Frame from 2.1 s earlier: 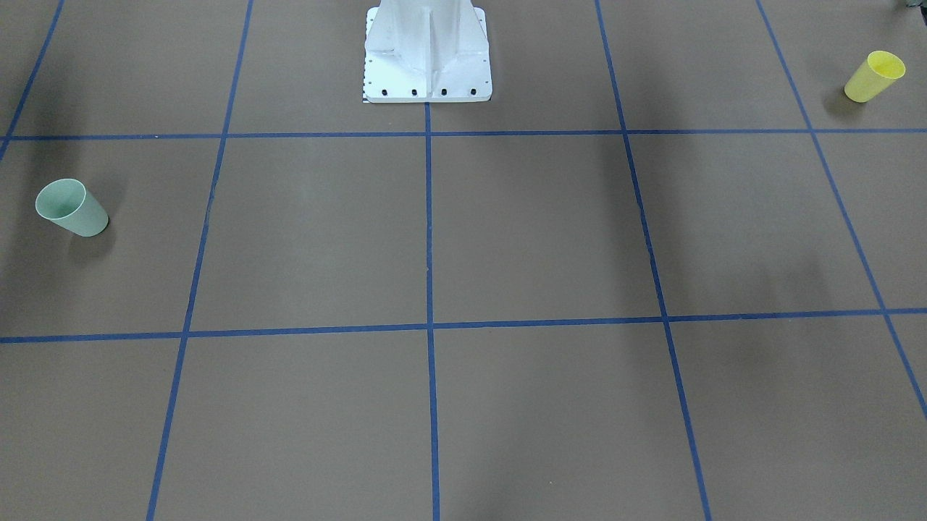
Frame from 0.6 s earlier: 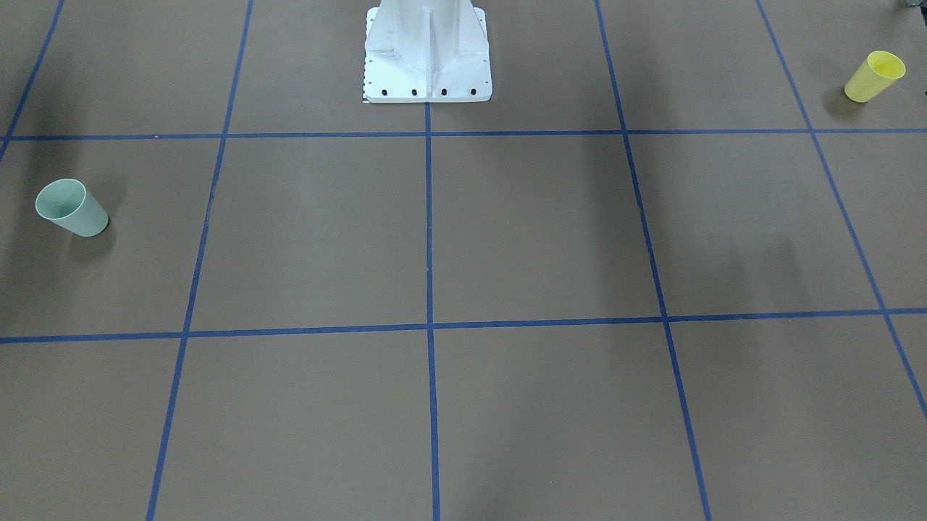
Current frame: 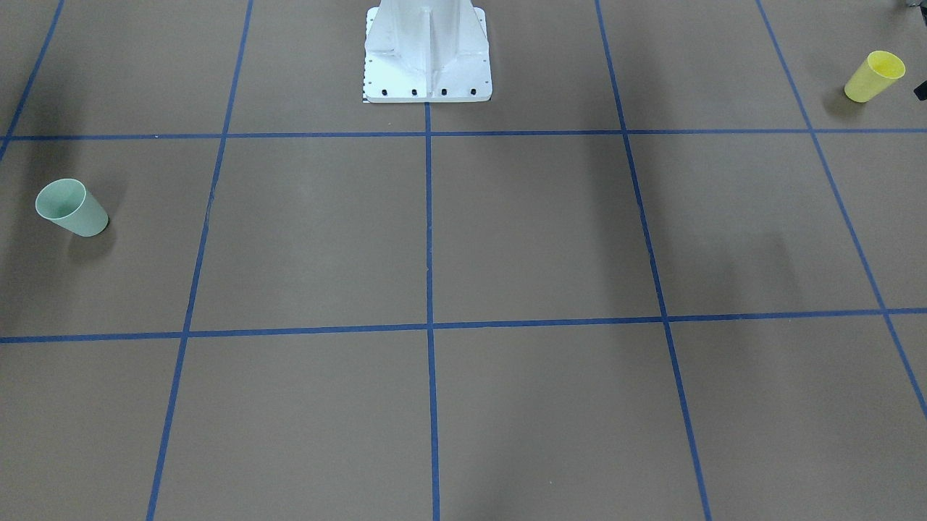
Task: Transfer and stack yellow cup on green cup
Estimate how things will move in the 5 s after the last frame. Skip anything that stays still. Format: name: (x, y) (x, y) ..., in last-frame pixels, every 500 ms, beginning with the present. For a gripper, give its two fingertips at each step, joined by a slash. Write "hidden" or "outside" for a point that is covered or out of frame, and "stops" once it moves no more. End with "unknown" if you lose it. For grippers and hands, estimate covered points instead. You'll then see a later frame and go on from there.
robot's left gripper: outside/(920, 98) outside/(920, 100) outside/(917, 124) (919, 136)/(889, 169) (890, 153)/(880, 195) (860, 126)/(869, 169) (848, 105)/(870, 141) (833, 83)/(859, 114) (831, 64)/(855, 93) (839, 56)/(861, 86) (842, 53)/(863, 84)

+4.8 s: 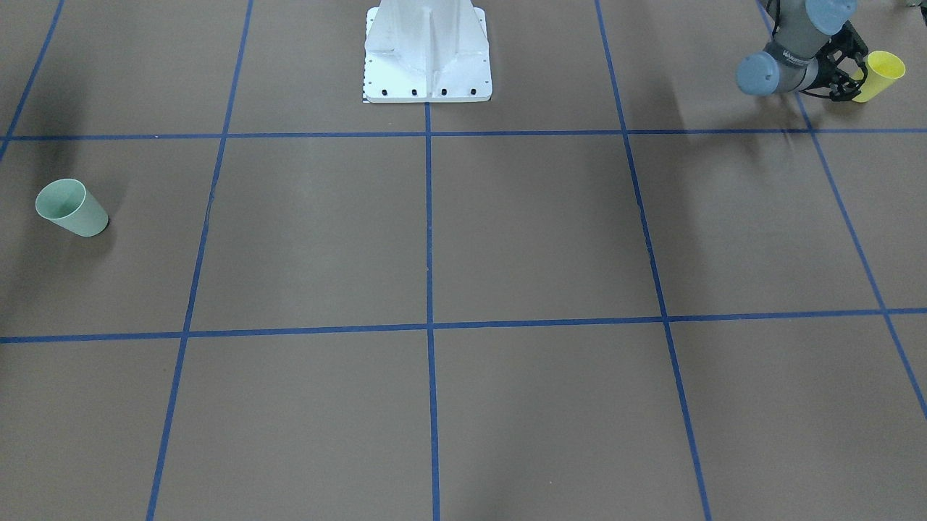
yellow cup: (873, 77) (873, 77) (873, 77) (874, 77) (876, 78) (883, 82) (900, 93) (916, 104) (902, 152) (862, 233) (735, 244)
robot's left gripper: (839, 54)/(860, 85) (845, 52)/(865, 84) (850, 58)/(868, 91) (858, 66)/(876, 98) (864, 69)/(882, 101) (870, 71)/(888, 103) (885, 67)/(897, 92) (916, 69)/(921, 97) (922, 148)/(914, 178) (879, 237)/(850, 262) (778, 280)/(731, 290)

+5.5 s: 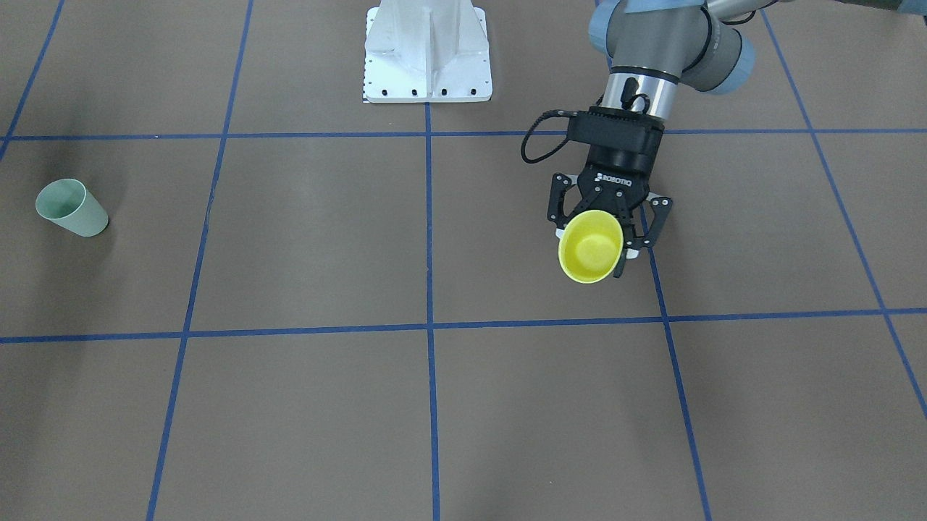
yellow cup: (591, 246) (482, 209) (413, 177) (382, 154) (362, 138) (362, 129) (365, 120) (369, 112) stops
robot's left gripper: (619, 278)/(570, 263) (491, 243)/(457, 215) (410, 202)/(381, 169) (391, 194)/(364, 161) (367, 175)/(341, 140) (360, 171)/(335, 135) (364, 155)/(347, 119) (368, 144)/(357, 109) stops
robot's right gripper: outside outside (38, 223)/outside (109, 218)/(52, 231) (198, 201)/(142, 212) (239, 184)/(184, 195) (273, 153)/(221, 166) (313, 129)/(262, 146) (339, 123)/(288, 142) (353, 119)/(304, 140) (362, 113)/(315, 134)

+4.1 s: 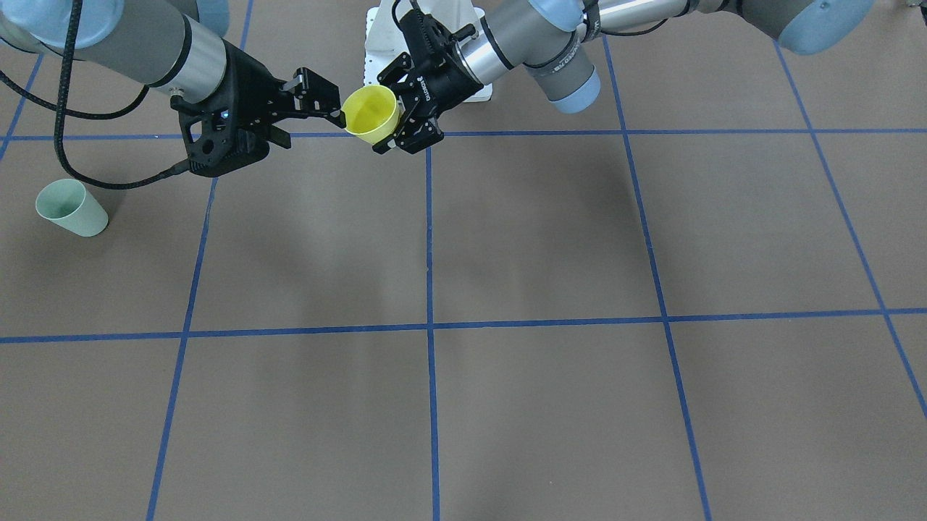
yellow cup: (372, 114) (368, 113) (364, 112) (363, 111) (362, 110) (330, 120) (275, 139) (221, 157) (151, 170) (70, 179) (36, 184)
robot's left gripper: (373, 150)/(363, 116) (371, 150)/(360, 116) (369, 148)/(358, 114) (363, 145)/(353, 111) (362, 146)/(352, 112) (360, 147)/(349, 113) (365, 144)/(350, 96) (369, 146)/(352, 97) (387, 168)/(363, 122) (393, 177)/(367, 131) (393, 177)/(367, 132)
robot's right gripper: (343, 123)/(293, 143) (357, 117)/(309, 138) (362, 112)/(316, 133) (361, 114)/(321, 132) (346, 123)/(340, 126) (337, 118)/(335, 119) (311, 114)/(309, 115) (236, 143)/(234, 144) (109, 182)/(107, 182) (34, 180)/(32, 179) (5, 182)/(3, 181)

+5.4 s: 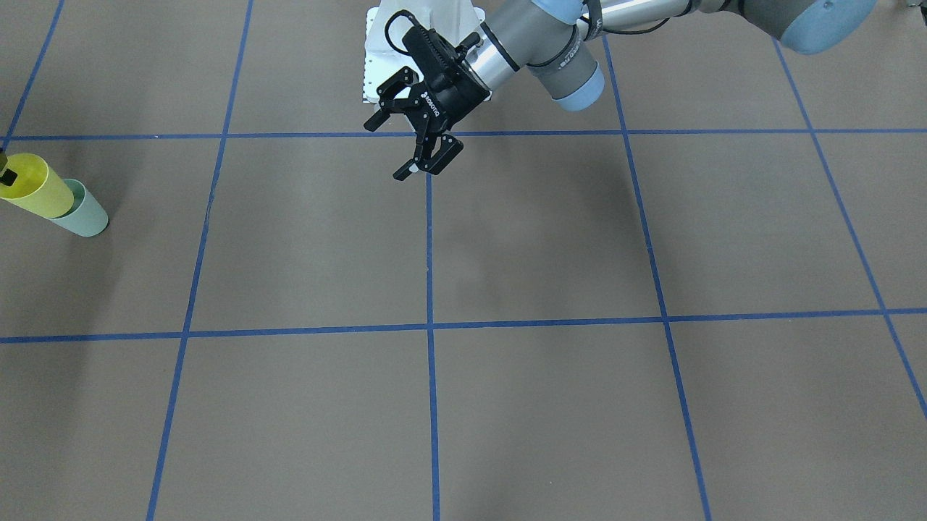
yellow cup: (35, 185) (35, 186) (36, 186) (40, 189) (48, 194) (55, 198) (59, 199) stops
robot's left gripper: (394, 177)/(367, 132) (393, 177)/(367, 132) (393, 176)/(367, 131) (393, 176)/(366, 131) (392, 175)/(365, 130) (391, 174)/(364, 129) (398, 183)/(370, 139) (503, 273)/(457, 240) (658, 315)/(596, 301) (836, 297)/(768, 286) outside/(893, 224)
robot's right gripper: (12, 181)/(10, 180) (16, 178)/(14, 178) (16, 181)/(14, 181) (16, 181)/(14, 181) (17, 180)/(15, 180) (20, 181)/(11, 179) (33, 183)/outside (35, 196)/outside (11, 233)/outside outside outside

